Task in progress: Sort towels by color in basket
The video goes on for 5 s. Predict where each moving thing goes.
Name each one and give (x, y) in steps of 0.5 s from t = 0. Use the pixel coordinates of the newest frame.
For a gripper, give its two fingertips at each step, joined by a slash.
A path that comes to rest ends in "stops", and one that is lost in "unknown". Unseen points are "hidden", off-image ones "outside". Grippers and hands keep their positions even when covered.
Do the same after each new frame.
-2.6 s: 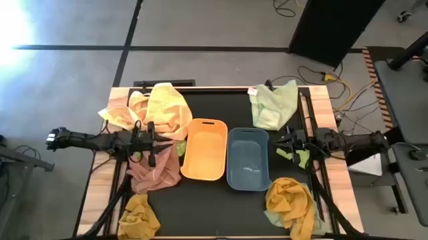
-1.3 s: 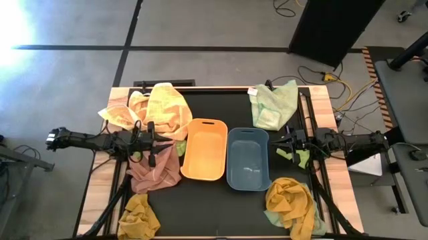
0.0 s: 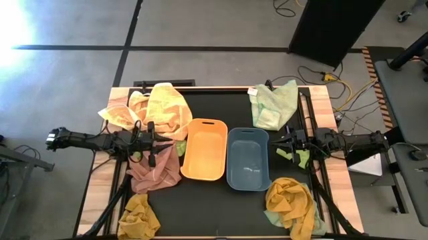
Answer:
lime green folded towel: (294, 153) (294, 153) (294, 153) (294, 153) (294, 153) (294, 153) (295, 153) (296, 153) (291, 146) (260, 150) (248, 156)
right gripper: (272, 141)/(272, 143) (277, 139)/(277, 141) (284, 133)/(283, 136) (281, 133)/(281, 139) (281, 138)/(282, 149) (285, 143)/(286, 158) (291, 145)/(291, 158) (293, 149)/(293, 153) (288, 141)/(288, 145) (258, 145)/(258, 148) (247, 151)/(247, 155)

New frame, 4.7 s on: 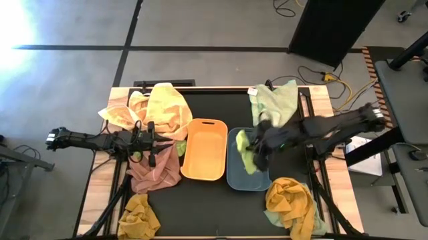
lime green folded towel: (247, 152) (248, 158) (248, 163) stops
pale green towel: (274, 106) (274, 106) (274, 106) (274, 106) (274, 106) (273, 106) (273, 106) (272, 97) (247, 109) (255, 149) (236, 147)
right gripper: (247, 147)/(247, 150) (247, 154)/(248, 158) (248, 159)/(249, 164) (254, 142)/(254, 152) (269, 108)/(265, 119) (274, 103)/(270, 115) (274, 107)/(273, 111) (271, 93)/(270, 97) (267, 109)/(266, 112) (268, 142)/(268, 145) (250, 142)/(250, 145)

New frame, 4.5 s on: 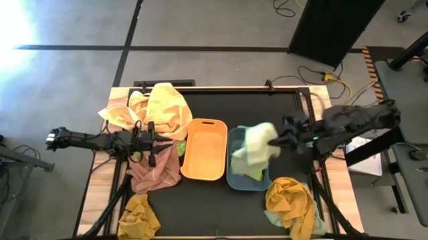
pale green towel: (255, 149) (236, 147) (253, 141) (249, 144) (246, 146) stops
right gripper: (268, 142)/(268, 145) (250, 142)/(250, 145) (265, 135)/(265, 138) (256, 143)/(256, 146) (249, 147)/(249, 150) (247, 147)/(247, 151) (246, 145)/(246, 152) (248, 142)/(248, 152) (247, 144)/(247, 153) (245, 145)/(245, 153) (255, 160)/(258, 168)

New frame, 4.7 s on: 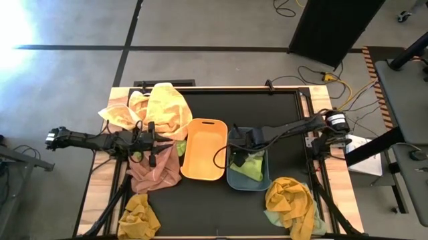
mustard yellow towel: (292, 205) (292, 205) (292, 205) (291, 204) (291, 204) (290, 203) (290, 203) (290, 203) (291, 200) (272, 179) (249, 155)
right gripper: (245, 146)/(245, 153) (263, 170)/(267, 177) (280, 194)/(290, 201) (284, 198)/(293, 204) (278, 188)/(284, 192) (283, 158)/(288, 167) (286, 172)/(296, 181) (286, 191)/(296, 198) (289, 180)/(293, 183) (283, 161)/(284, 163) (275, 140)/(274, 143)

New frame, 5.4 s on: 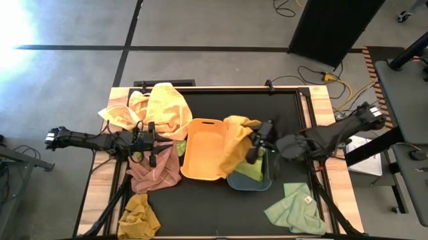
mustard yellow towel: (237, 145) (208, 144) (193, 159) (197, 158) (202, 156) stops
right gripper: (247, 127)/(247, 129) (216, 121)/(216, 123) (201, 136)/(201, 139) (199, 143)/(199, 146) (196, 151)/(196, 153) (199, 149)/(199, 154) (203, 146)/(203, 153) (206, 144)/(206, 153) (208, 143)/(209, 153) (225, 155)/(229, 167) (268, 193)/(279, 203)

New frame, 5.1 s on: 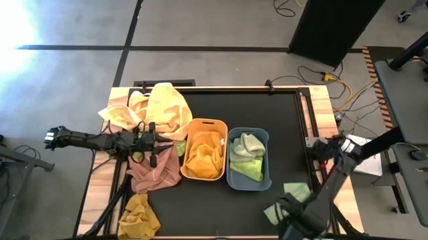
pale green towel: (296, 211) (296, 211) (296, 209) (283, 162) (266, 143) (255, 155) (245, 166) (246, 168) (247, 169) stops
right gripper: (280, 203)/(291, 212) (289, 207)/(302, 215) (295, 207)/(298, 209) (285, 161)/(285, 164) (279, 146)/(277, 149) (265, 161)/(264, 163) (248, 171)/(248, 174) (242, 167)/(243, 170) (243, 167)/(245, 172) (246, 164)/(248, 171) (247, 156)/(250, 166)

